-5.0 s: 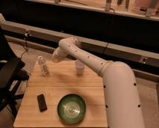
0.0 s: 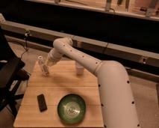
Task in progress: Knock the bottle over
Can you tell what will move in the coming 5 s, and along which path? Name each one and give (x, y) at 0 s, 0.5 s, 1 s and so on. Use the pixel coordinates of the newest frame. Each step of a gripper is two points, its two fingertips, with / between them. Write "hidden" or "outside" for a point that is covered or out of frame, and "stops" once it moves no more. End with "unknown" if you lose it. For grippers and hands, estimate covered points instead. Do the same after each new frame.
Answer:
robot's right gripper: (50, 66)/(49, 66) (50, 66)/(49, 66) (50, 67)/(49, 66) (50, 67)/(49, 67) (50, 67)/(49, 67) (50, 67)/(49, 67) (50, 67)/(49, 67) (52, 63)/(51, 63) (53, 61)/(52, 60) (46, 59)/(45, 58) (43, 62)/(42, 62)

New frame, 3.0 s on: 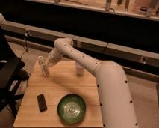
clear plastic bottle: (43, 66) (43, 67) (43, 67) (43, 67) (43, 67) (43, 69) (43, 70) (43, 71) (41, 73) (40, 74) (42, 77)
robot's right gripper: (50, 67)/(49, 67) (52, 63)/(51, 63) (53, 61)/(52, 60) (46, 59)/(45, 58) (43, 62)/(42, 62) (43, 65)/(42, 64) (46, 63)/(45, 63) (46, 64)/(45, 64) (41, 66)/(40, 66) (38, 66)/(37, 66) (43, 67)/(42, 67)

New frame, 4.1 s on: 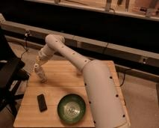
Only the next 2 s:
clear plastic bottle: (40, 73) (40, 74) (43, 78) (46, 82) (47, 84)
robot's right gripper: (40, 66)/(39, 66) (38, 67)/(37, 67) (44, 67)/(43, 67) (44, 68)/(43, 68) (48, 68)/(47, 68)

